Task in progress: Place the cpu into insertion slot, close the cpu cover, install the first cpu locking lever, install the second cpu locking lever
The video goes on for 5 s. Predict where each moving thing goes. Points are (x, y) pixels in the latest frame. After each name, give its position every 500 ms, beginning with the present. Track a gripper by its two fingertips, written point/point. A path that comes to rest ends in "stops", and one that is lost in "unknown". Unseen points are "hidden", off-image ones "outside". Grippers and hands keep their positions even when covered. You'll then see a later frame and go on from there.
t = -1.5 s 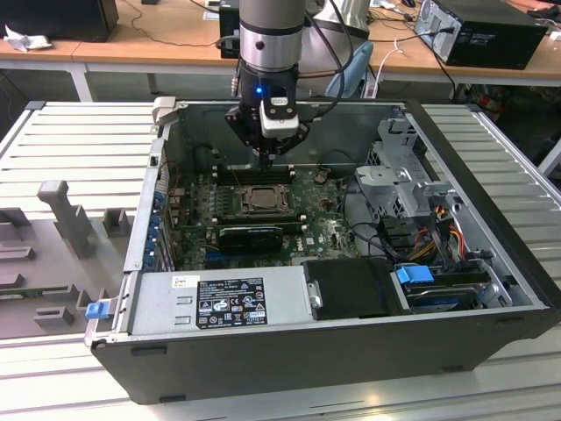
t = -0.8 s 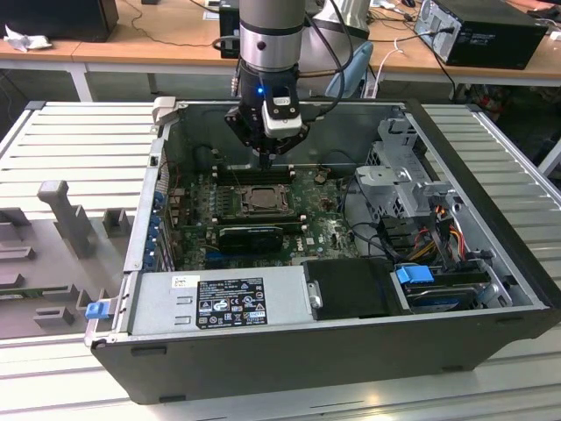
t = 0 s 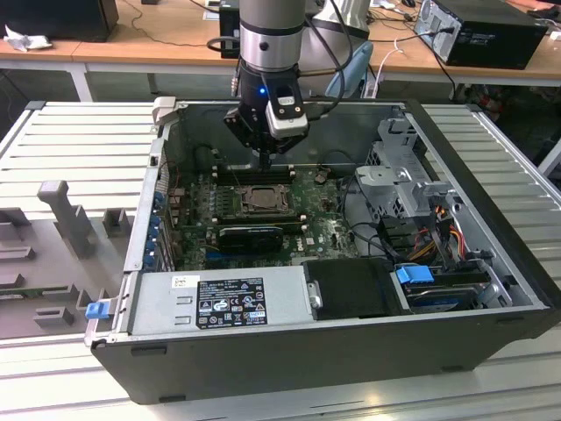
gripper: (265, 171)/(265, 171) (265, 171)/(265, 171) (265, 171)/(265, 171) (265, 171)/(265, 171) (265, 171)/(264, 171) (265, 171)/(264, 171) (264, 171)/(264, 171) (259, 171)/(258, 171) (250, 171)/(250, 171) (239, 173)/(238, 173) (233, 174)/(233, 174)

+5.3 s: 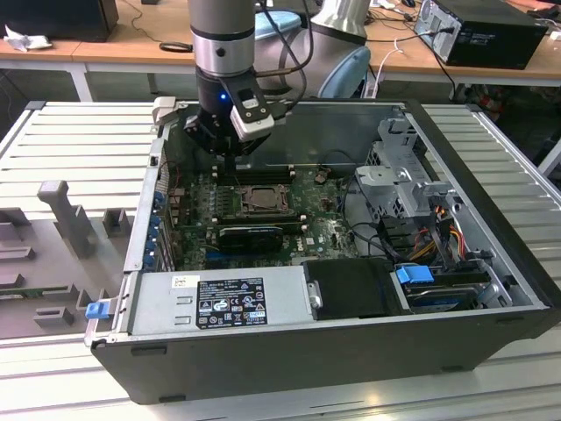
metal CPU locking lever: (232, 172) (232, 172) (232, 172) (232, 172) (232, 172) (235, 171) (244, 170) (254, 175) (260, 178) stops
gripper: (231, 175)/(231, 175) (225, 176)/(225, 176) (221, 176)/(220, 176) (221, 174)/(220, 174) (220, 170)/(220, 170) (223, 168)/(223, 168) (239, 169)/(238, 169) (252, 167)/(252, 167) (253, 165)/(253, 165) (255, 170)/(255, 170) (263, 174)/(262, 174)

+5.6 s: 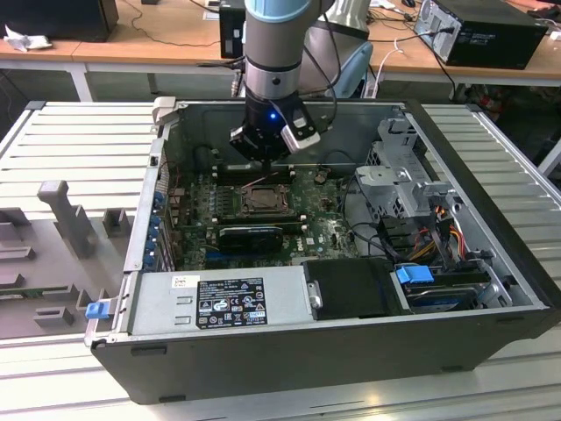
gripper: (265, 176)/(265, 176) (268, 177)/(268, 177) (270, 179)/(270, 179) (271, 181)/(270, 181) (271, 183)/(271, 183) stops

